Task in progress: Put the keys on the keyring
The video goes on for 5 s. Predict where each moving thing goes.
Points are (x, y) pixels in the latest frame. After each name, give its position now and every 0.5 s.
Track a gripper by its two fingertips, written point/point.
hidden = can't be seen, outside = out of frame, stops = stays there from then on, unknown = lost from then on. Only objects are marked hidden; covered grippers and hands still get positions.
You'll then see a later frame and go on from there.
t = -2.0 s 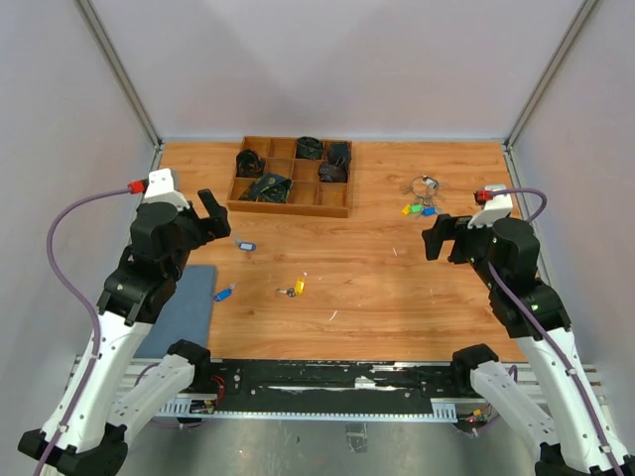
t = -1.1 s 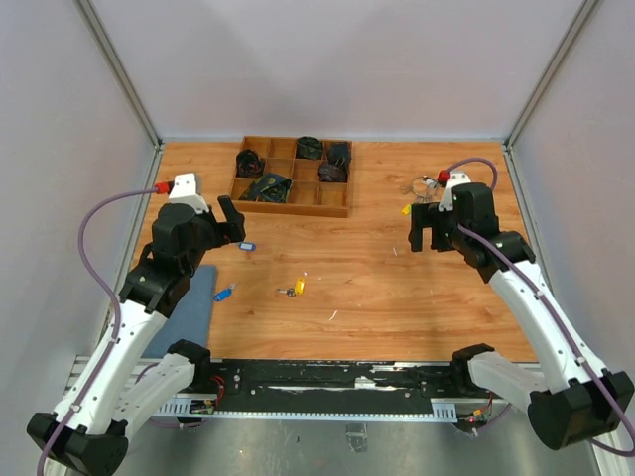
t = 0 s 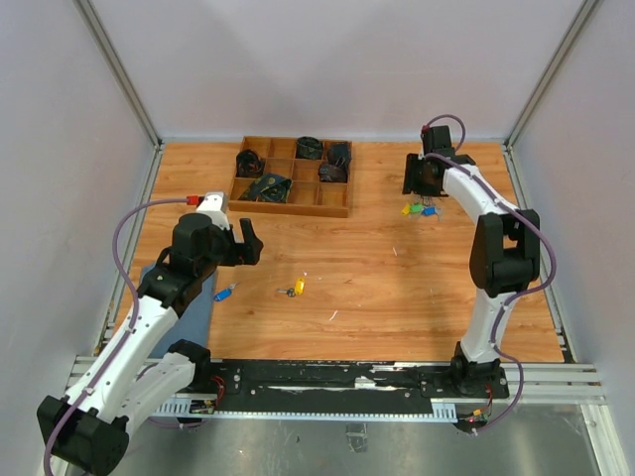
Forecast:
large keyring with tagged keys: (422, 196) (422, 196) (422, 196) (422, 196) (422, 196) (421, 198) (419, 206) (407, 224) (388, 251) (374, 267) (348, 276)
robot's left gripper: (229, 242)/(261, 243) (226, 241)/(259, 241) (226, 241)/(259, 241) (225, 240)/(258, 240) (225, 240)/(258, 240) (225, 240)/(258, 240) (225, 240)/(258, 241) (233, 236)/(265, 240) (268, 240)/(297, 252) (299, 222)/(320, 251) (334, 245)/(351, 287)
robot's right gripper: (405, 192)/(421, 194) (397, 184)/(412, 186) (399, 191)/(412, 192) (400, 192)/(411, 193) (402, 192)/(410, 193) (404, 193)/(407, 193) (407, 205)/(408, 205) (396, 226)/(397, 226) (390, 248)/(391, 247) (381, 257)/(381, 256) (364, 257)/(364, 257)

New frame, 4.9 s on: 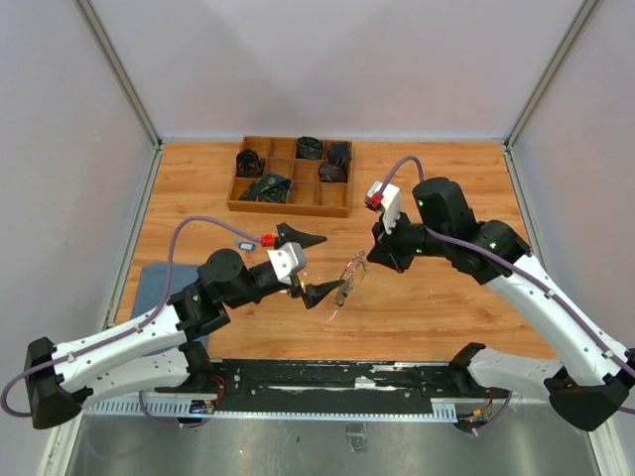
large keyring with tagged keys: (350, 278) (342, 272) (346, 272) (342, 268) (344, 280) (328, 280) (326, 294) (324, 301) (324, 302) (326, 311) (325, 299)
robot's left gripper: (327, 239)/(344, 279) (340, 239)/(359, 272) (347, 246)/(354, 257) (347, 253)/(348, 254) (354, 267)/(354, 268) (338, 270)/(338, 271) (335, 291)/(335, 293) (335, 295)/(335, 296) (335, 296)/(335, 298) (336, 284)/(335, 297) (326, 267)/(328, 292)
robot's right gripper: (368, 258)/(368, 257) (360, 258)/(361, 257) (356, 260)/(357, 259) (354, 257)/(360, 247) (376, 255)/(383, 239) (353, 284)/(350, 262) (347, 287)/(339, 275) (342, 291)/(336, 285) (338, 293)/(335, 290) stops

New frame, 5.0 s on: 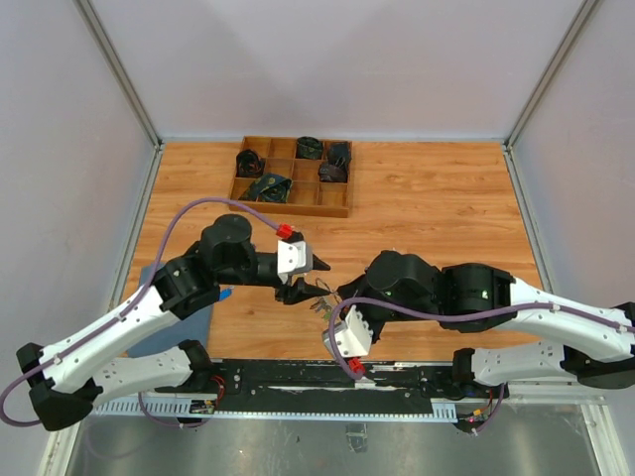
large keyring with tagged keys: (324, 300) (335, 285) (346, 269) (326, 262) (327, 266) (334, 262) (331, 263) (327, 264) (322, 262) stops
robot's left gripper: (329, 270)/(330, 293) (300, 222)/(318, 249) (296, 215)/(321, 241) (326, 230)/(347, 267) (325, 226)/(340, 248) (330, 230)/(338, 243) (334, 233)/(340, 243) (335, 236)/(339, 242) stops
robot's right gripper: (339, 291)/(338, 290) (341, 277)/(341, 276) (362, 242)/(363, 241) (348, 236)/(348, 236) (343, 236)/(343, 236) (339, 240)/(340, 239) (338, 240)/(338, 240) (337, 240)/(338, 240) (339, 240)/(344, 232) stops

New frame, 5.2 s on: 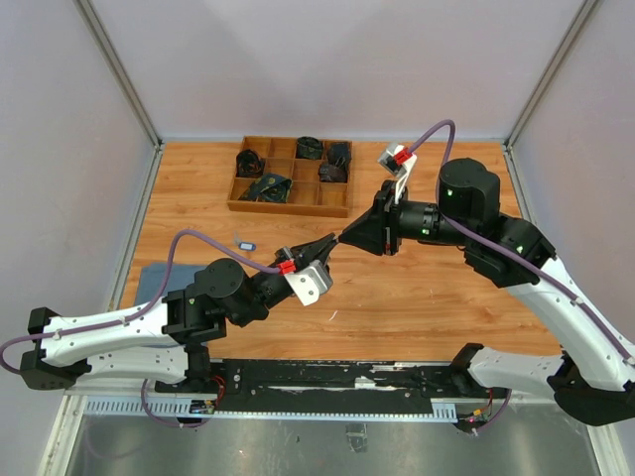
large keyring with tagged keys: (321, 260) (329, 264) (328, 264) (327, 264) (329, 265) (329, 265) (326, 261) (323, 256) (311, 250) (274, 229) (268, 236)
robot's left gripper: (337, 239)/(338, 240) (336, 236)/(339, 242) (338, 238)/(340, 242) (338, 238)/(340, 242) (335, 234)/(340, 242) (334, 233)/(339, 241) (337, 238)/(338, 239) (335, 237)/(335, 238) (325, 231)/(326, 232) (286, 212)/(287, 213) (278, 218)/(279, 218)
robot's right gripper: (339, 236)/(342, 233) (338, 237)/(339, 236) (338, 238)/(338, 237) (338, 238)/(339, 237) (339, 238)/(339, 237) (340, 238)/(340, 237) (341, 236)/(342, 234) (359, 227)/(365, 218) (364, 236)/(378, 228) (337, 280)/(352, 272) (299, 298)/(308, 291)

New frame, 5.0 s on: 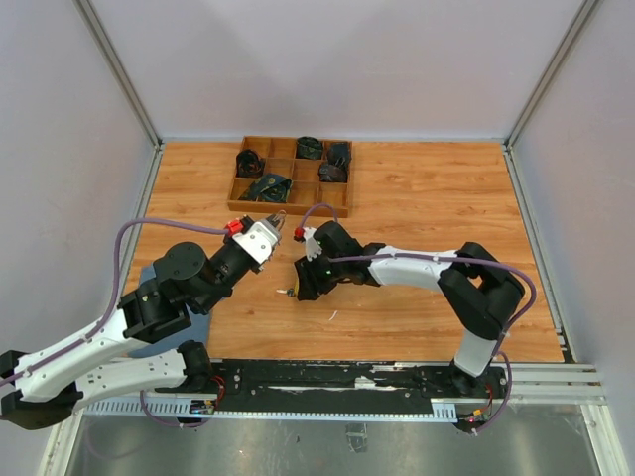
large keyring with tagged keys: (268, 236) (269, 245) (273, 247) (272, 247) (278, 250) (292, 257) (314, 268) (333, 285) (332, 291) stops
key with yellow tag: (294, 289) (294, 289) (294, 289) (294, 289) (315, 273) (349, 266) (361, 259) (359, 273) (354, 281) (352, 286) (350, 292)
robot's left gripper: (278, 217)/(278, 218) (274, 218)/(275, 219) (274, 218)/(275, 219) (274, 218)/(275, 219) (278, 220)/(279, 221) (300, 231)/(300, 232) (324, 243)/(324, 245) (342, 274)/(342, 275) (343, 282)/(343, 283) (342, 284)/(342, 286) (340, 287)/(340, 288)
robot's right gripper: (298, 298)/(307, 291) (293, 295)/(298, 291) (291, 294)/(295, 291) (292, 293)/(293, 293) (319, 270)/(319, 270) (349, 257)/(349, 256) (364, 251)/(364, 250) (361, 266)/(361, 265) (351, 276)/(350, 275) (348, 283)/(348, 282) (348, 286)/(348, 284)

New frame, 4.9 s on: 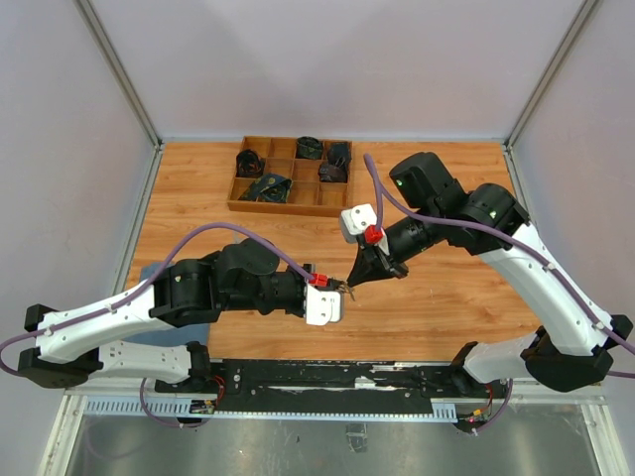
large keyring with tagged keys: (332, 295) (332, 295) (320, 296) (299, 272) (292, 266) (290, 266) (289, 265) (287, 267) (285, 269) stops
key with yellow tag: (350, 292) (347, 292) (360, 277) (358, 296) (346, 310) stops
robot's left gripper: (340, 287)/(340, 288) (339, 288)/(339, 289) (336, 280)/(336, 281) (315, 253)/(315, 254) (300, 243)/(301, 243) (298, 243)/(299, 243) (298, 242)/(298, 243) (297, 245)/(297, 246) (292, 246)/(293, 246) stops
robot's right gripper: (348, 285)/(348, 284) (348, 290)/(347, 289) (361, 270)/(361, 269) (358, 291)/(358, 290) (339, 308)/(340, 307) (353, 301)/(353, 300) (358, 293)/(361, 291) (350, 299)/(363, 299) (348, 295)/(357, 297) (347, 300)/(355, 301) (350, 302)/(356, 303)

